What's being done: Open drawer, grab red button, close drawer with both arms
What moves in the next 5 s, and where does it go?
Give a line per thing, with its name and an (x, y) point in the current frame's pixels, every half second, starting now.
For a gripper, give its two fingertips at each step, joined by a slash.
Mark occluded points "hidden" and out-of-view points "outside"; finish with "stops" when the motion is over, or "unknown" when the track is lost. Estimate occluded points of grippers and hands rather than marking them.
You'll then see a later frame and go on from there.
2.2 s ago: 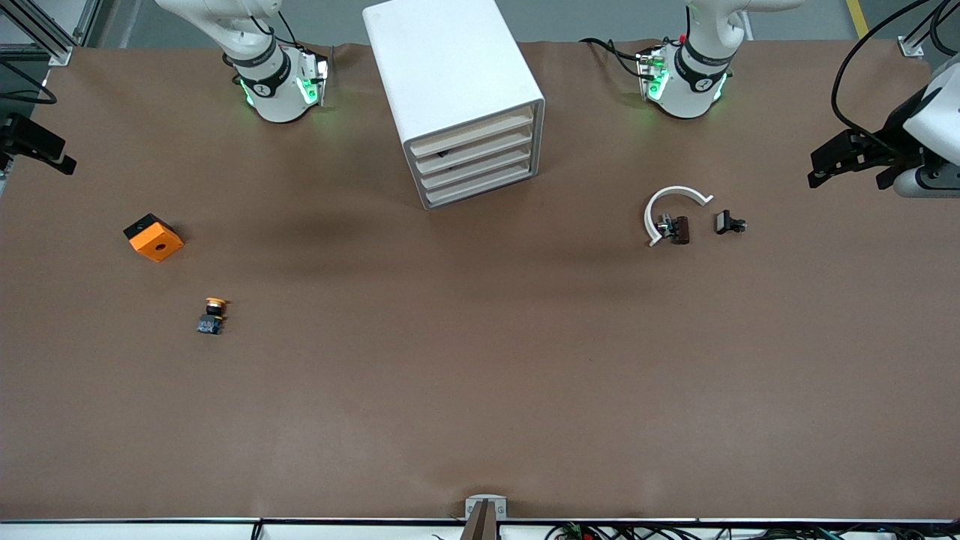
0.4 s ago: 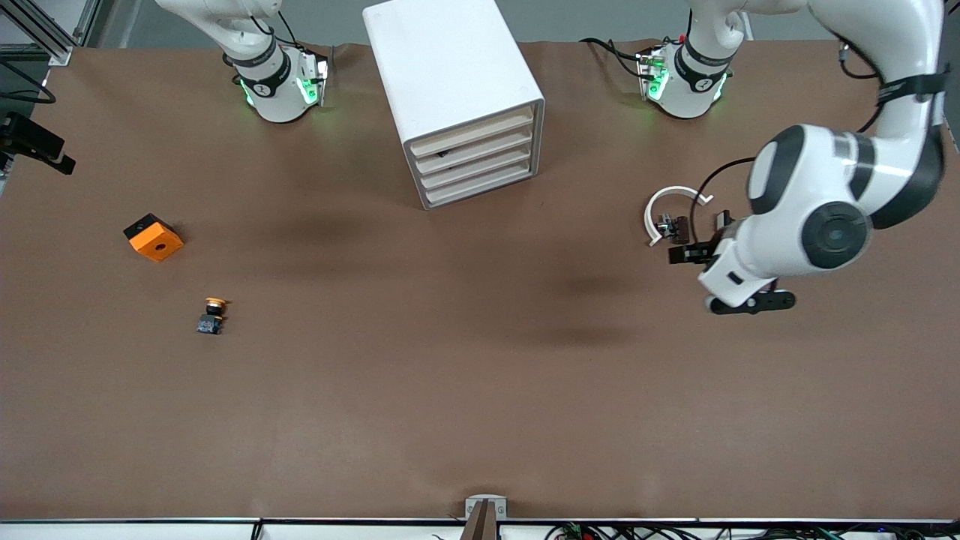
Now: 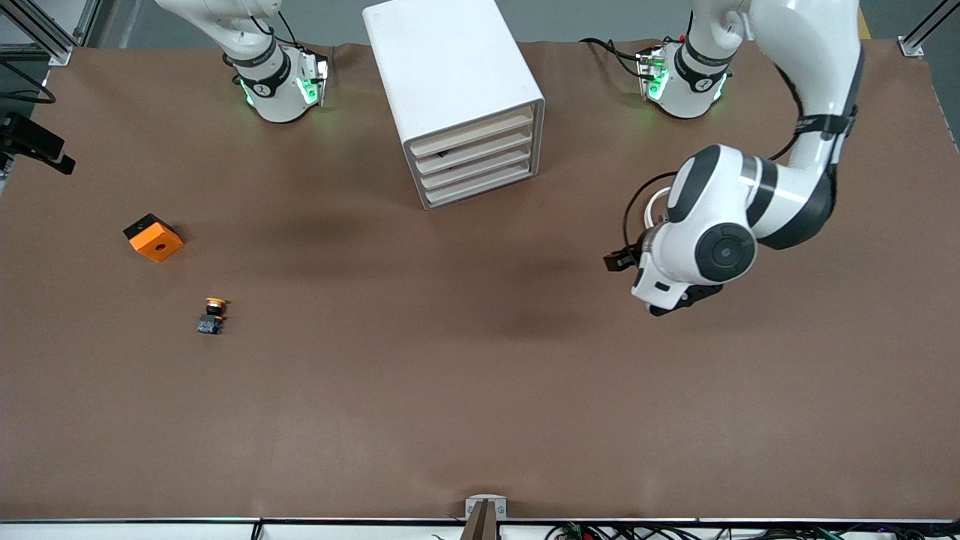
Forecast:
robot's left gripper: (617, 257)/(659, 240) (561, 233)/(594, 204) (540, 219)/(561, 183) (532, 215)/(540, 179) (524, 203)/(528, 169) (514, 186)/(517, 163) (510, 169)/(513, 148) (505, 158)/(508, 139) (499, 147)/(501, 134) (500, 142)/(501, 137) (504, 150)/(505, 145)
robot's right gripper: (7, 163)/(70, 168) (7, 163)/(70, 168) (7, 163)/(70, 168) (4, 166)/(68, 169) (4, 166)/(68, 169) (4, 166)/(68, 169) (4, 166)/(68, 169) outside/(65, 168) (47, 202)/(107, 203) (64, 226)/(122, 227) (87, 224)/(141, 235)

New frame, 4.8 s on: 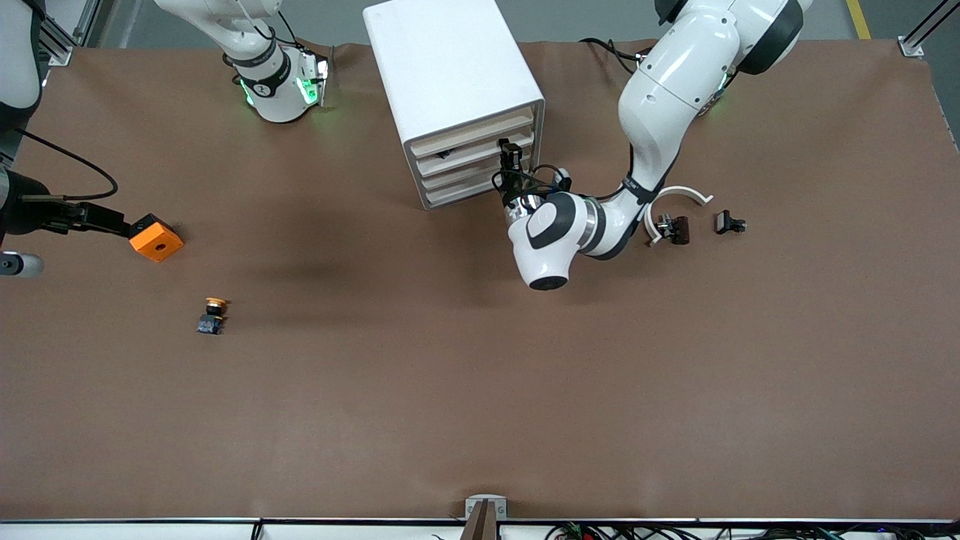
white drawer: (459, 112) (468, 133) (487, 170) (495, 187) stops
red push button: (449, 144) (458, 163) (477, 200) (485, 217) (486, 223) (486, 224) (486, 224) (486, 224) (486, 225) (469, 238) (365, 282)
robot's left gripper: (501, 145)/(502, 140) (512, 165)/(512, 160) (529, 204)/(530, 199) (542, 220)/(542, 215) (547, 231)/(547, 221) (551, 248)/(553, 216) (545, 250)/(559, 215) (547, 257)/(571, 223) (547, 281)/(576, 251) (563, 298)/(598, 275) (568, 315)/(607, 295)
robot's right gripper: (69, 228)/(126, 231) (129, 217)/(179, 238) (253, 204)/(294, 234) (389, 182)/(430, 209) (441, 187)/(479, 212) (457, 206)/(492, 231) (460, 216)/(494, 241) (464, 219)/(497, 243) (477, 229)/(492, 240) (468, 233)/(483, 245) (366, 279)/(386, 287)

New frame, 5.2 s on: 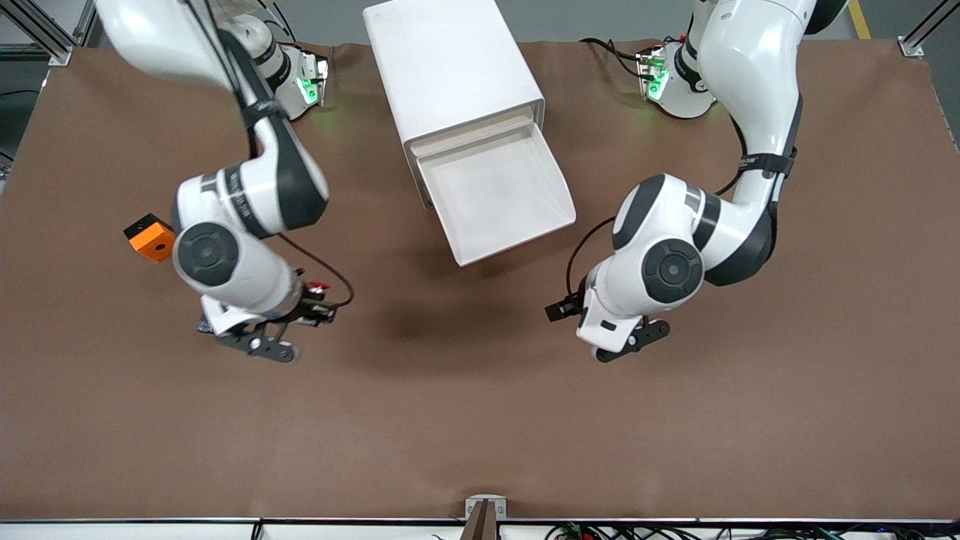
white drawer: (498, 192) (498, 192) (498, 192) (498, 192) (496, 189) (488, 175) (477, 152) (468, 134) (462, 122) (459, 113) (459, 112)
red push button: (314, 303) (290, 310) (267, 316) (253, 315) stops
robot's left gripper: (557, 311)/(599, 293) (541, 306)/(583, 291) (529, 282)/(570, 270) (516, 270)/(557, 258) (501, 256)/(541, 243) (491, 245)/(529, 230) (476, 223)/(513, 208) (464, 210)/(499, 193) (458, 199)/(492, 180) (453, 194)/(486, 173) (451, 190)/(482, 167)
robot's right gripper: (304, 311)/(324, 317) (260, 329)/(278, 333) (257, 325)/(274, 328) (245, 322)/(261, 324) (239, 325)/(256, 328) (243, 325)/(259, 327) (239, 325)/(264, 329) (228, 329)/(266, 334) (204, 327)/(245, 331) (127, 300)/(177, 304) (76, 273)/(131, 275)

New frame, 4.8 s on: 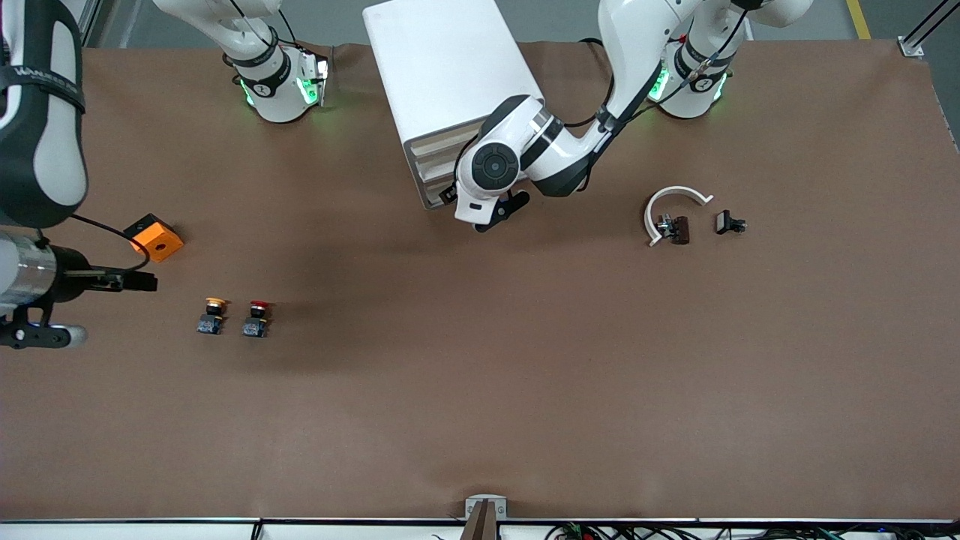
robot's left gripper: (452, 191)/(484, 170) (448, 187)/(479, 164) (448, 188)/(479, 165) (465, 230)/(497, 206) (514, 282)/(550, 259) (583, 273)/(627, 257) (651, 238)/(702, 229) (698, 214)/(751, 211) (751, 193)/(805, 191) (790, 188)/(847, 186) (804, 188)/(864, 186)
robot's right gripper: (97, 281)/(151, 284) (53, 259)/(112, 262) (5, 218)/(69, 224) (3, 168)/(63, 174) (20, 162)/(78, 167) (20, 164)/(79, 169) (22, 165)/(81, 168) (18, 164)/(79, 169) (13, 165)/(75, 171) stops

